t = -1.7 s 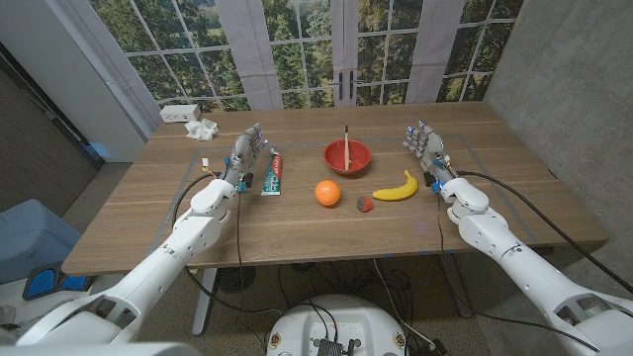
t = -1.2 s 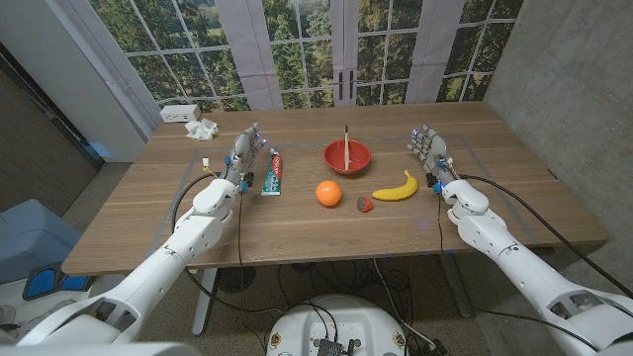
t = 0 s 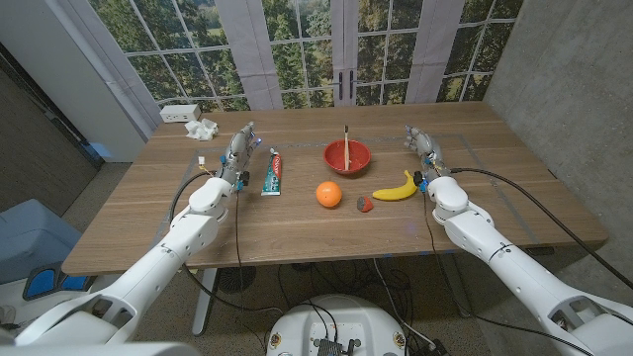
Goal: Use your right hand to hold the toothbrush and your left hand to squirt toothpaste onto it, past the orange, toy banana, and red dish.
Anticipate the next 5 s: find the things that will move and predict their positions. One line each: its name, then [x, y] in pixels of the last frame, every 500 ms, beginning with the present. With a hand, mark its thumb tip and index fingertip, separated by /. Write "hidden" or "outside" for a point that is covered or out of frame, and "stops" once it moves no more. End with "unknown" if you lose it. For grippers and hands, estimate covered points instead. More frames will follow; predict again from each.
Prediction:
right robot hand: [408, 129]/[408, 128] [403, 126]/[401, 125] [397, 123]/[394, 123] [390, 122]/[387, 123] [382, 124]/[380, 123] [375, 125]/[373, 123] [365, 127]/[365, 124] [356, 130]/[360, 124] [348, 132]/[356, 125] [344, 135]/[354, 129] [341, 141]/[351, 133]

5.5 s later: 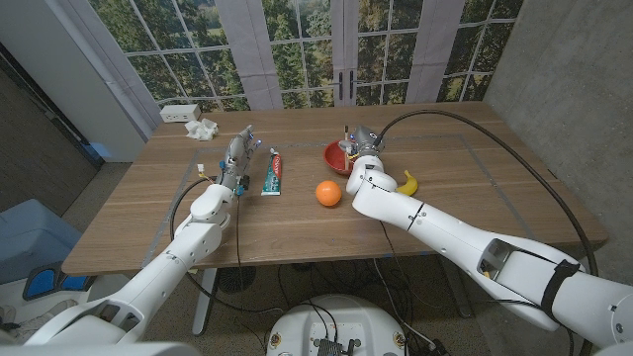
robot's right hand: [345, 140] [347, 142] [347, 144] [345, 146] [345, 149] [349, 152] [349, 153] [346, 150] [346, 146] [346, 143] [345, 139]

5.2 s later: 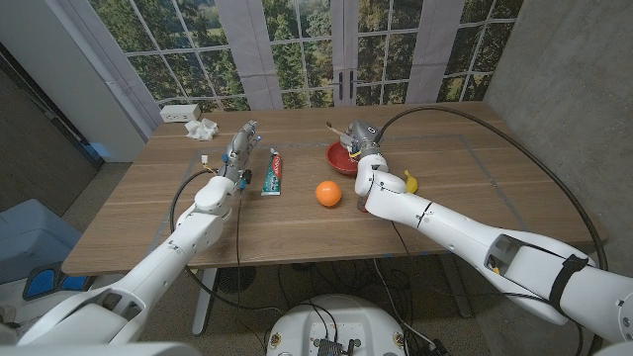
wooden toothbrush: [345, 136] [346, 134] [348, 133] [351, 134] [353, 136] [355, 137] [358, 138] stops
left robot hand: [258, 138]/[256, 123] [259, 136]/[258, 124] [265, 132]/[252, 128] [268, 136]/[252, 132] [269, 140]/[251, 134] [271, 143]/[251, 137] [276, 147]/[255, 142] [278, 150]/[259, 146] [279, 154]/[261, 151] [280, 158]/[262, 156] [281, 163]/[263, 163]
right robot hand: [343, 138]/[349, 133] [344, 136]/[351, 130] [346, 137]/[354, 130] [350, 138]/[357, 131] [354, 140]/[360, 133] [357, 141]/[363, 134] [360, 142]/[366, 134] stops

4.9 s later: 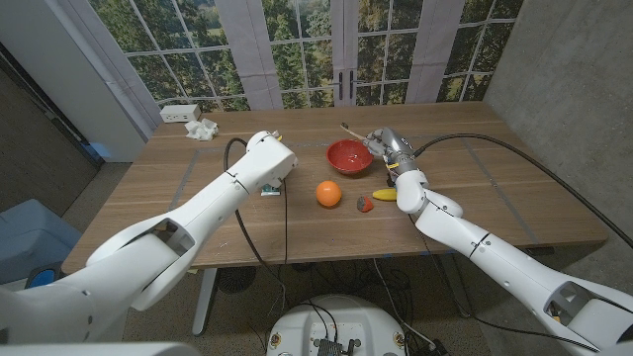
wooden toothbrush: [362, 138] [363, 138] [363, 137] [363, 137] [362, 136] [361, 136] [360, 136] [357, 135] [352, 135] [347, 135] [342, 135]
toothpaste tube: [273, 173] [272, 174] [270, 175] [268, 174] [267, 172] [264, 165] [259, 155] [255, 146] [251, 138] [247, 129] [245, 118]
left robot hand: [281, 161]/[263, 160] [280, 168]/[262, 169] [278, 171]/[261, 171] [275, 171]/[260, 172] [274, 169]/[259, 169] [272, 162]/[256, 161] [269, 153]/[252, 150] [265, 145]/[248, 139] [261, 137]/[246, 130] [259, 129]/[245, 120] [258, 120]/[247, 109]
right robot hand: [365, 141]/[371, 134] [366, 141]/[371, 134] [366, 140]/[372, 133] [366, 139]/[372, 133] [365, 138]/[371, 133] [364, 138]/[370, 133] [363, 138]/[369, 132] [360, 137]/[366, 132] [355, 138]/[361, 132] [350, 138]/[355, 132] [345, 139]/[351, 132]

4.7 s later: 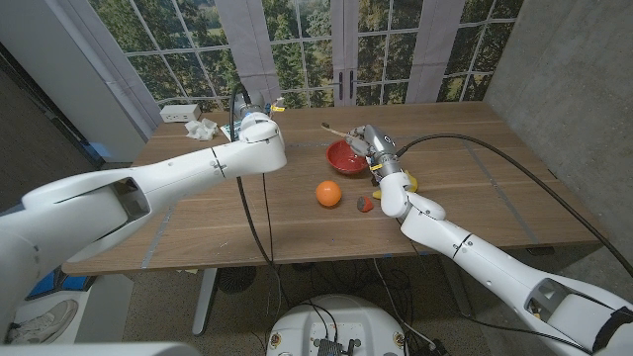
wooden toothbrush: [344, 135] [341, 135] [338, 135] [335, 136] [331, 136] [329, 136] [327, 135] [325, 133] [324, 133] [322, 131] [320, 129]
toothpaste tube: [245, 125] [244, 113] [243, 102] [247, 94] [253, 89] [258, 85] [262, 83] [267, 81] [269, 81] [272, 83] [274, 84]
left robot hand: [258, 126]/[245, 116] [258, 116]/[248, 105] [258, 106]/[251, 94] [261, 99]/[257, 87] [264, 95]/[264, 83] [267, 93]/[271, 81] [270, 92]/[275, 80] [272, 91]/[279, 80] [273, 90]/[281, 80] [275, 91]/[284, 82] [276, 92]/[286, 84]
right robot hand: [347, 138]/[353, 132] [344, 139]/[350, 132] [340, 139]/[347, 132] [337, 140]/[343, 132] [333, 140]/[340, 132] [331, 140]/[336, 132] [329, 139]/[334, 131] [326, 137]/[332, 128] [324, 136]/[330, 128] [322, 135]/[328, 126] [319, 133]/[325, 124]

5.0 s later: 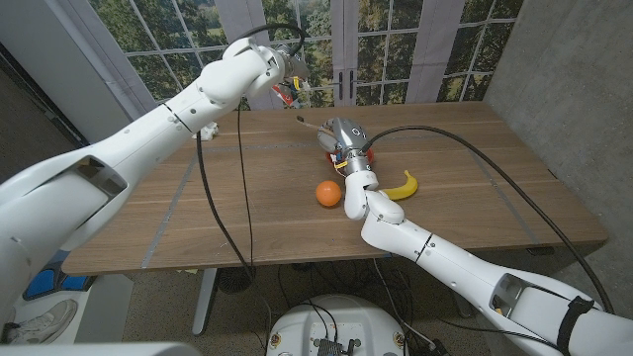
toothpaste tube: [274, 84] [275, 86] [276, 86] [279, 87] [283, 87] [283, 86] [282, 85] [282, 84] [283, 82] [285, 80] [285, 76]
left robot hand: [276, 92]/[286, 84] [277, 93]/[288, 85] [278, 93]/[289, 85] [280, 94]/[292, 86] [283, 94]/[295, 86] [283, 93]/[295, 85] [283, 93]/[295, 85] [283, 92]/[295, 84] [284, 90]/[296, 82] stops

